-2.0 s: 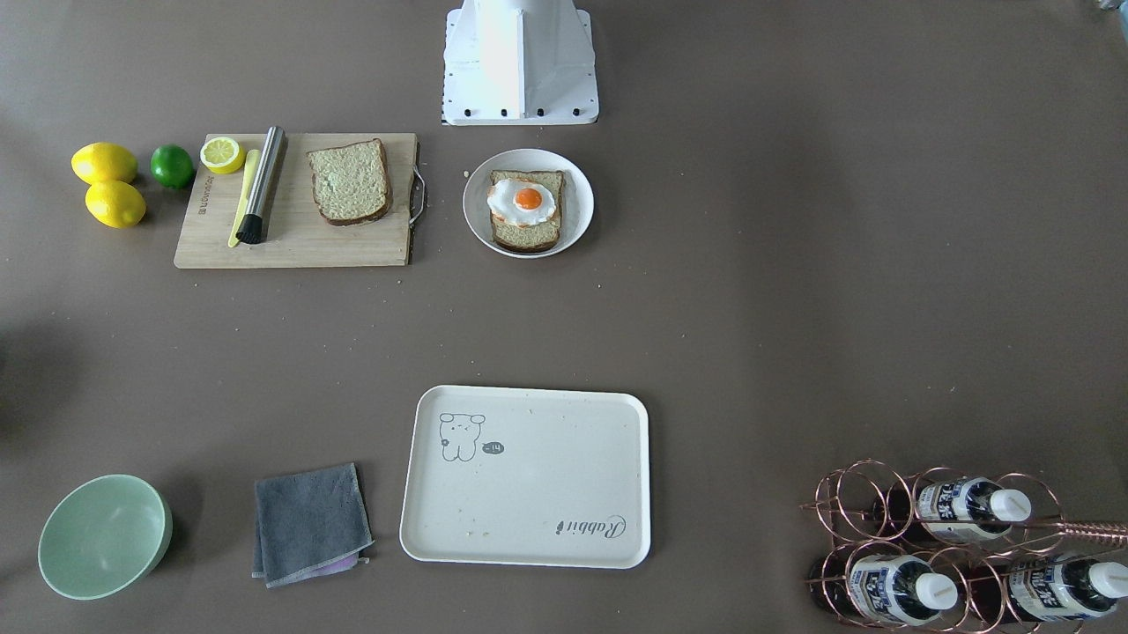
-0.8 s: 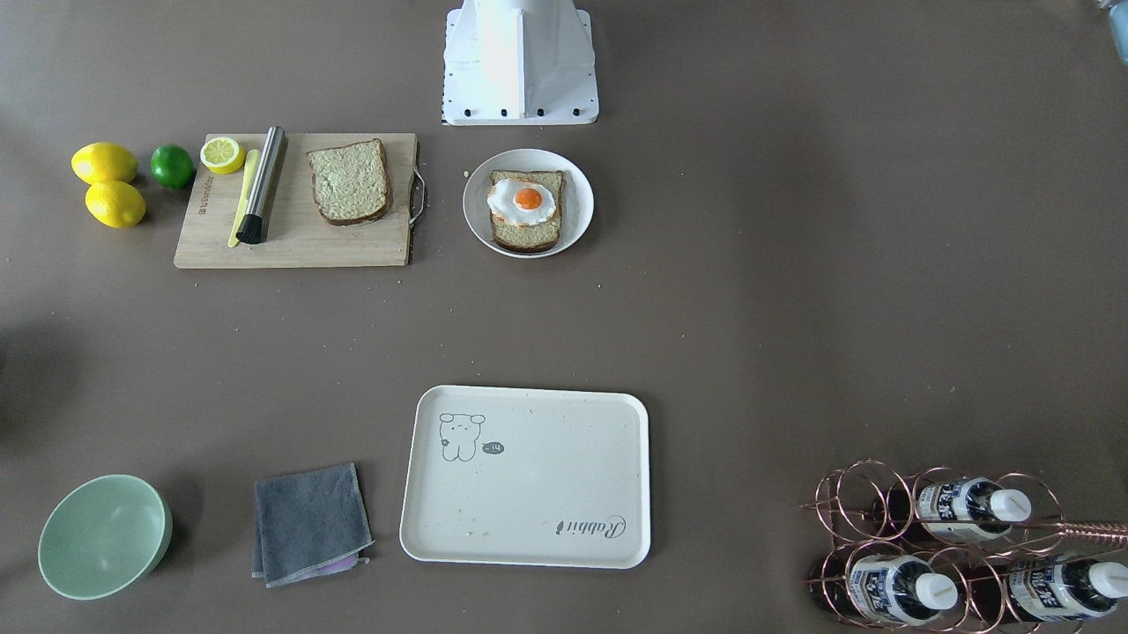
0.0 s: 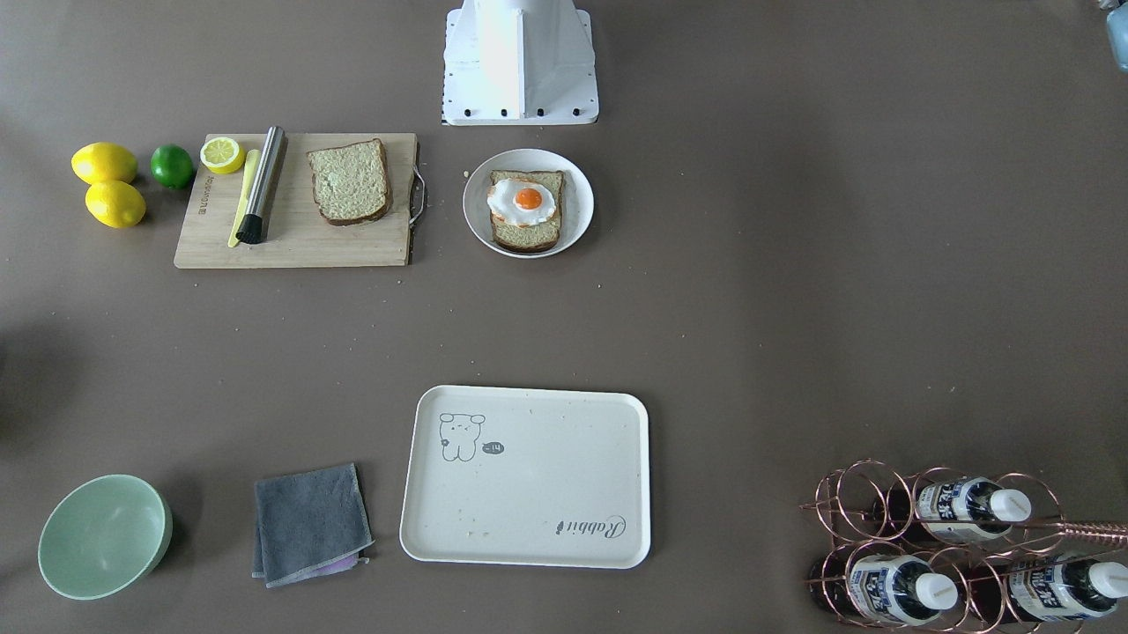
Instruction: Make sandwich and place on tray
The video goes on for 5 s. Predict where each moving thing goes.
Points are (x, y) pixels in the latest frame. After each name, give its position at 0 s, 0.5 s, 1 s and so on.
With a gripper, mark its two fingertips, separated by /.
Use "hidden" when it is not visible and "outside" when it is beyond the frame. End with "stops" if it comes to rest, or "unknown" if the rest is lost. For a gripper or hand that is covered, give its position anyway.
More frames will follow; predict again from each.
robot's left gripper: outside outside outside outside outside outside outside outside outside/(1120, 241) (1080, 270)/(1016, 264) (958, 263)/(899, 251)

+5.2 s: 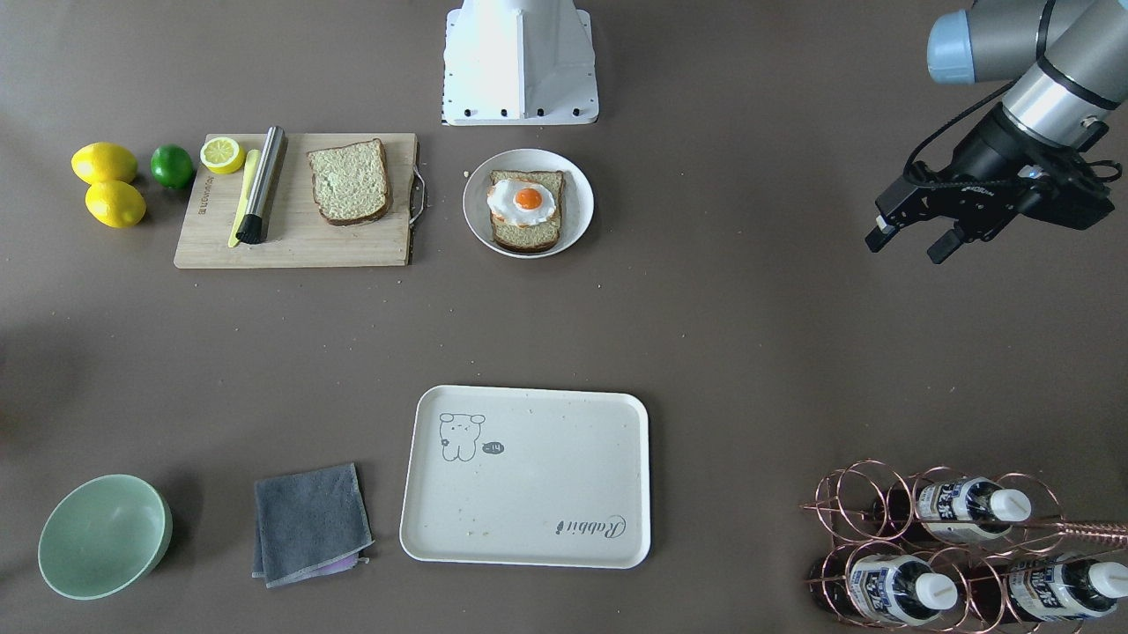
plain bread slice: (349, 181) (349, 181) (349, 181) (349, 181) (349, 181) (349, 181) (347, 182) (346, 183) (349, 182) (382, 182) (436, 183)
robot's left gripper: (929, 260)/(872, 248) (868, 266)/(811, 258) (853, 269)/(796, 262) (848, 274)/(791, 268) (847, 275)/(789, 269) (842, 279)/(784, 273) (840, 281)/(782, 274) (840, 281)/(783, 275) (840, 282)/(782, 276) (838, 286)/(780, 280) (841, 290)/(783, 286)
robot's right gripper: outside (149, 223)/(77, 245) (261, 209)/(200, 228) (321, 185)/(264, 202) (353, 182)/(298, 196) (350, 192)/(301, 204) (348, 199)/(310, 208) (334, 204)/(323, 207) (331, 197)/(324, 199) (333, 184)/(329, 185) (421, 195)/(417, 197)

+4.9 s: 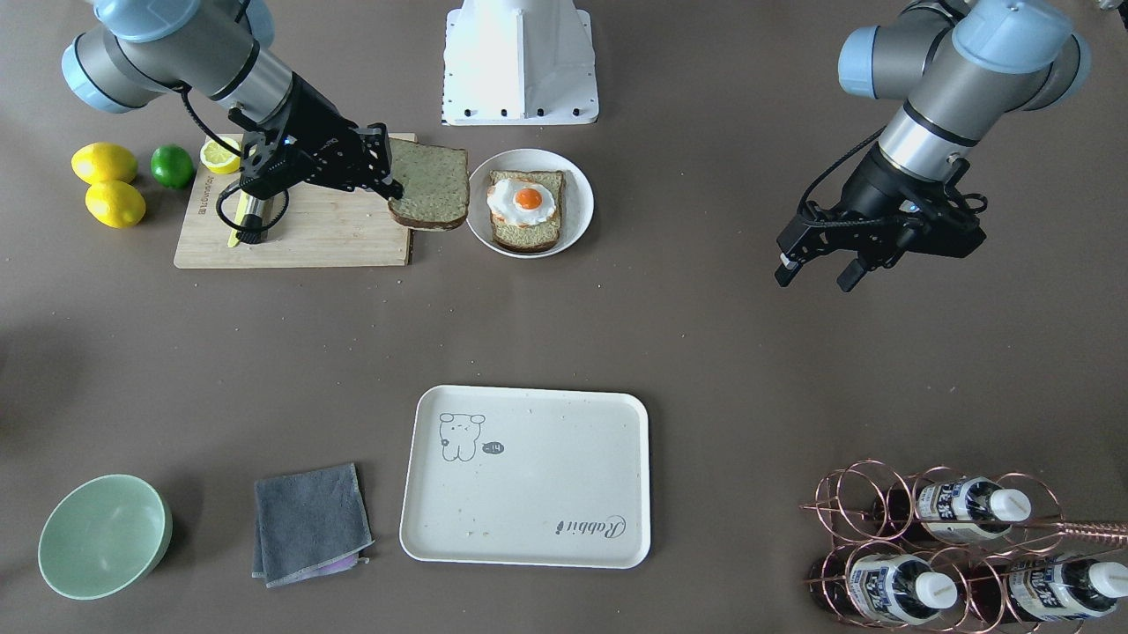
plain bread slice: (426, 183) (460, 183) (494, 183) (522, 183) stops
robot's left gripper: (839, 288)/(782, 283) (844, 295)/(787, 292) (846, 297)/(788, 294) (846, 300)/(789, 297) (844, 302)/(787, 299) (842, 304)/(784, 301) (832, 304)/(774, 300) (774, 281)/(718, 276) (682, 228)/(630, 222) (626, 194)/(581, 187) (604, 194)/(577, 191)
robot's right gripper: (398, 195)/(395, 196) (460, 186)/(456, 188) (489, 182)/(485, 183) (499, 196)/(495, 198) (499, 201)/(495, 202) (513, 192)/(483, 204) (507, 192)/(458, 211) (440, 211)/(389, 227) (334, 235)/(284, 246) (285, 239)/(236, 248) (278, 241)/(229, 249)

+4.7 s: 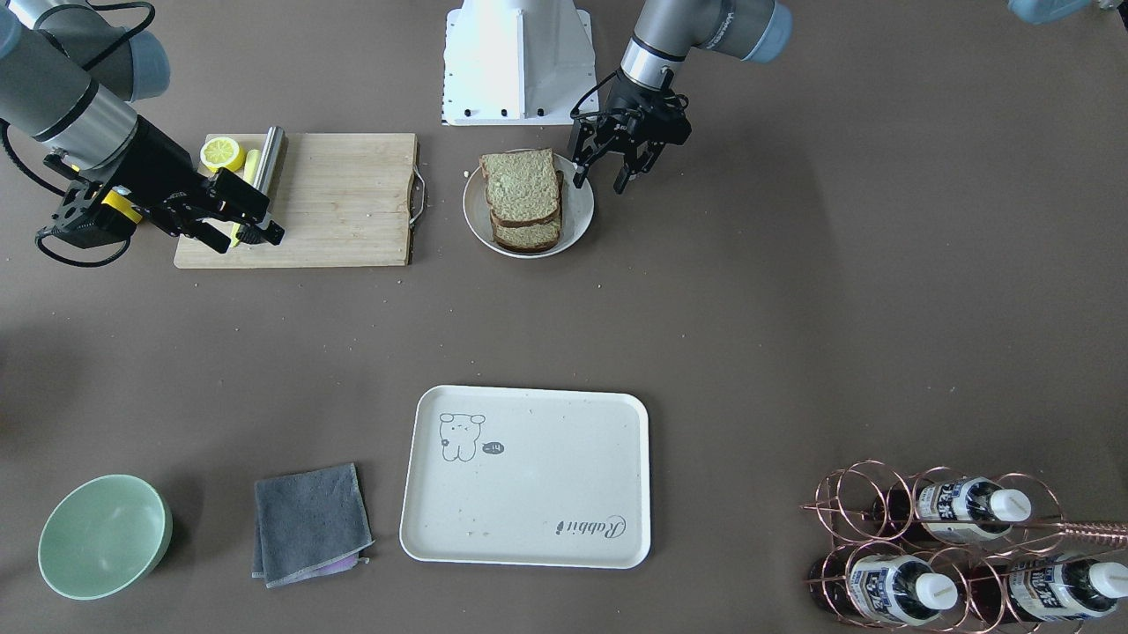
plain bread slice: (522, 185) (520, 184) (519, 183) (512, 185) (498, 224) (500, 330) (518, 410) (528, 458) stops
round white plate: (529, 202) (526, 202) (524, 201) (520, 204) (510, 246) (516, 346) (534, 425) (544, 474) stops
bread slice with fried egg: (527, 210) (525, 209) (522, 208) (517, 211) (508, 253) (514, 357) (532, 434) (542, 480) stops
robot's left gripper: (616, 191)/(577, 186) (599, 197)/(576, 194) (586, 198)/(583, 197) (582, 198)/(580, 197) (576, 226)/(574, 226) (580, 313)/(579, 314) (602, 406)/(600, 406) (601, 427)/(600, 428) (600, 431)/(599, 432) (602, 432)/(599, 434) (617, 418)/(583, 440)

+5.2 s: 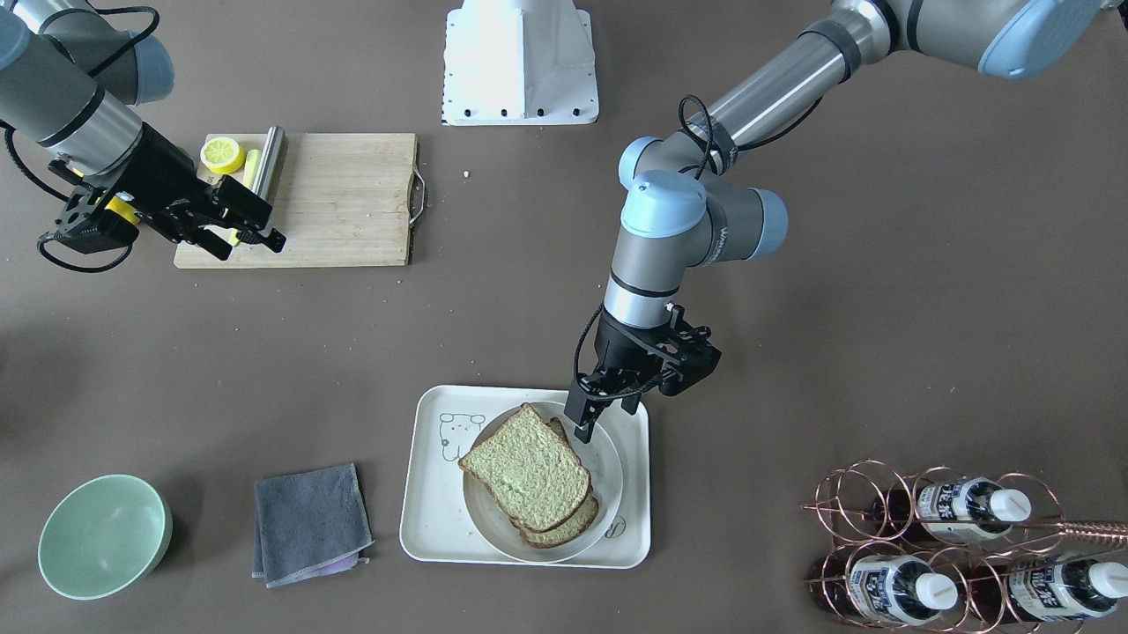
robot's left gripper: (626, 412)/(585, 437) (674, 362)/(627, 379) (753, 282)/(701, 289) (915, 260)/(849, 265) outside/(1073, 229) outside outside stops
robot's right gripper: (282, 248)/(232, 255) (270, 251)/(221, 258) (208, 273)/(154, 277) (63, 291)/outside outside outside outside outside stops

